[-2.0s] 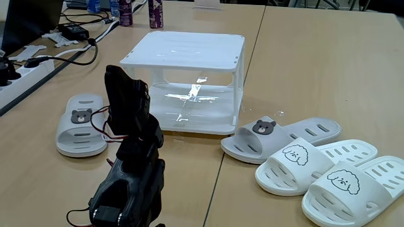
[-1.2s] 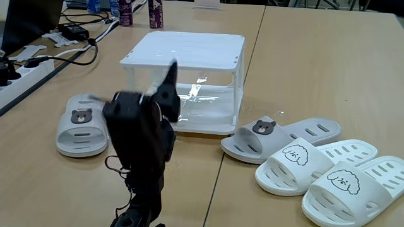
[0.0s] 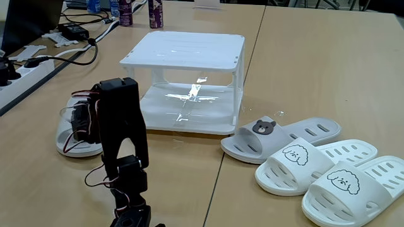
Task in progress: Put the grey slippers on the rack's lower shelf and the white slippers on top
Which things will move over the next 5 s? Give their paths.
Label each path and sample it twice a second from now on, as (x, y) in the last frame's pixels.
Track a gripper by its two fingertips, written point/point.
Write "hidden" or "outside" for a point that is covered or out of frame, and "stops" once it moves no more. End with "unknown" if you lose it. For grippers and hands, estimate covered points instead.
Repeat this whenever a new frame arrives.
grey bear slipper: (82, 125) (93, 117) (105, 108) (118, 102) (140, 102) (158, 103) stops
gripper: (76, 108)/(75, 127) (82, 109)/(81, 126) (68, 84)/(68, 85) (137, 85)/(137, 85) (142, 77)/(142, 78) (152, 77)/(152, 77) (152, 83)/(149, 101) (149, 82)/(146, 97) (187, 114)/(187, 114) (244, 118)/(239, 133) (265, 116)/(261, 131)

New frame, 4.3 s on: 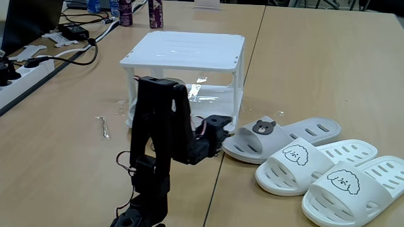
grey bear slipper: (280, 139) (280, 139) (282, 136) (278, 114) (224, 112) (177, 121) (197, 110) (209, 105) (208, 108) stops
gripper: (231, 120)/(229, 126) (257, 112)/(253, 127) (276, 118)/(275, 119) (265, 91)/(265, 91) (209, 91)/(209, 91) (165, 102)/(165, 102) (181, 85)/(181, 85) (202, 80)/(202, 81) (198, 85)/(193, 104) (212, 116)/(212, 116) (285, 146)/(279, 160)

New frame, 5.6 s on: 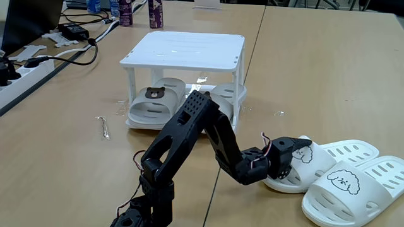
white puppy slipper: (318, 164) (264, 116) (189, 54) (142, 17) (154, 30) (165, 42) stops
white puppy slipper: (357, 191) (357, 191) (357, 191) (357, 191) (357, 191) (357, 191) (357, 191) (357, 191) (360, 191) (367, 187) (367, 175)
gripper: (313, 143)/(310, 152) (318, 66)/(318, 67) outside outside (171, 19)/(168, 35) (183, 20)/(179, 38) (216, 88)/(216, 88) (285, 169)/(285, 169) (328, 168)/(323, 185) (355, 170)/(350, 187) (380, 152)/(380, 153)

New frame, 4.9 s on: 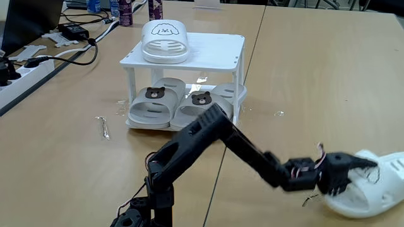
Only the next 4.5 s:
white puppy slipper: (375, 182) (318, 125) (261, 67) (223, 36) (214, 44) (209, 48) (208, 49) (208, 49) (208, 48) (210, 45)
gripper: (376, 164)/(376, 164) (308, 6)/(308, 6) outside (216, 23)/(216, 24) (211, 28)/(208, 43) (216, 30)/(212, 46) (207, 29)/(203, 45) (193, 48)/(193, 51) (209, 63)/(209, 63) (214, 57)/(214, 57)

